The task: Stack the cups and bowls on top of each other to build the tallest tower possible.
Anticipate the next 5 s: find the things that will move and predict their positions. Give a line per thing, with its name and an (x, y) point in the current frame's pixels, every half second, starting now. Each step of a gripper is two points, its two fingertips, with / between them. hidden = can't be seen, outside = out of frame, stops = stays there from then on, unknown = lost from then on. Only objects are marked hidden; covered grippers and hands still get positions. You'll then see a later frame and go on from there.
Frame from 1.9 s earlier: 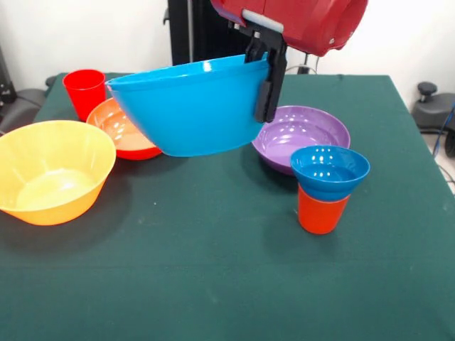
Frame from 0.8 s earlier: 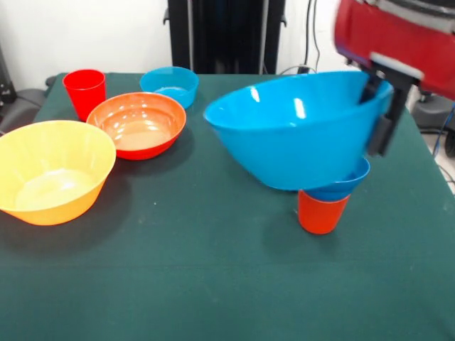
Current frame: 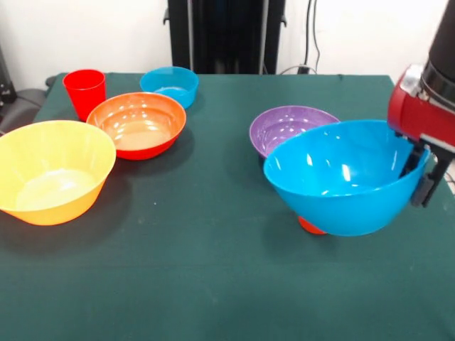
large blue bowl: (347, 175) (366, 157) (387, 133) (396, 126) (398, 129) (399, 126) (412, 118) (399, 115) (388, 113) (383, 114) (374, 127)
gripper: (411, 204)/(411, 204) (421, 196)/(421, 196) (446, 165)/(446, 165) outside outside (452, 165)/(452, 165) outside (446, 157)/(446, 157) (431, 156)/(431, 156) (421, 156)/(421, 156) (407, 171)/(407, 171)

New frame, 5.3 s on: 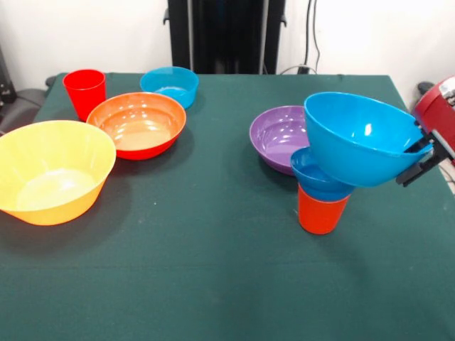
large blue bowl: (363, 139) (356, 131) (355, 125) (352, 128) (337, 133) (332, 137) (341, 141) (350, 144) (336, 141) (329, 140) (337, 143)
gripper: (396, 180)/(396, 180) (388, 172)/(388, 172) (390, 164)/(390, 164) (389, 164)/(389, 164) (366, 169)/(366, 169) (359, 173)/(359, 173) (379, 178)/(379, 178) (385, 180)/(385, 180) (368, 176)/(368, 176) (359, 175)/(359, 175) (370, 179)/(370, 179)

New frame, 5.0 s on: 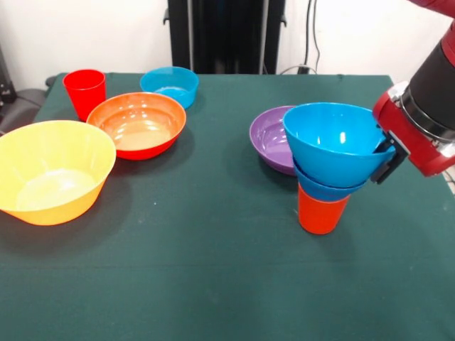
gripper: (370, 179)/(370, 179) (376, 182)/(376, 182) (376, 179)/(376, 179) (368, 178)/(368, 178) (369, 178)/(369, 178) (378, 179)/(378, 179) (380, 179)/(380, 179) (378, 179)/(378, 179) (371, 177)/(371, 177) (380, 183)/(359, 159) (385, 179)/(363, 155)

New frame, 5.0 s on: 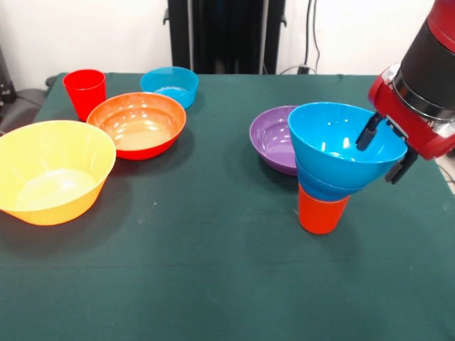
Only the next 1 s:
gripper: (384, 180)/(363, 155) (385, 179)/(363, 154) (353, 183)/(328, 158)

